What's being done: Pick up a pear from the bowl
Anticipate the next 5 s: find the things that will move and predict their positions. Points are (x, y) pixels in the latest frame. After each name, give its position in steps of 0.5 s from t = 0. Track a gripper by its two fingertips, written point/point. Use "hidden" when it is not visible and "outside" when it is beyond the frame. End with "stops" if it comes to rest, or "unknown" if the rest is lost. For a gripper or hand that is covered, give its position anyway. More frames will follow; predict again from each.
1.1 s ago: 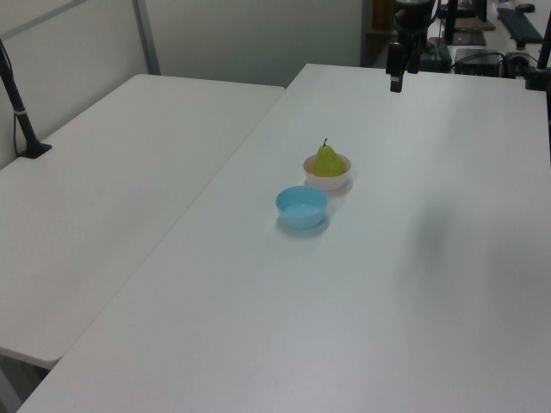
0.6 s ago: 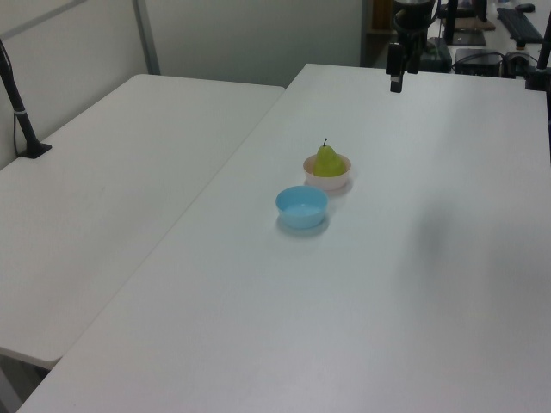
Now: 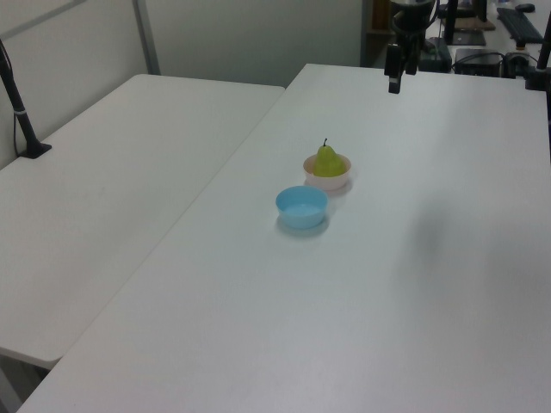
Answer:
green pear: (328, 163) (328, 163) (328, 163) (328, 163) (328, 163) (326, 162) (329, 145) (338, 119) (346, 122) (344, 130) (344, 130)
gripper: (410, 73)/(395, 91) (387, 78)/(371, 94) (357, 98)/(341, 115) (342, 125)/(327, 144) (336, 145)/(324, 164) (332, 155)/(323, 169) (326, 134)/(317, 148) (346, 109)/(336, 121) (351, 114)/(341, 125) (351, 121)/(341, 133) (347, 108)/(333, 126)

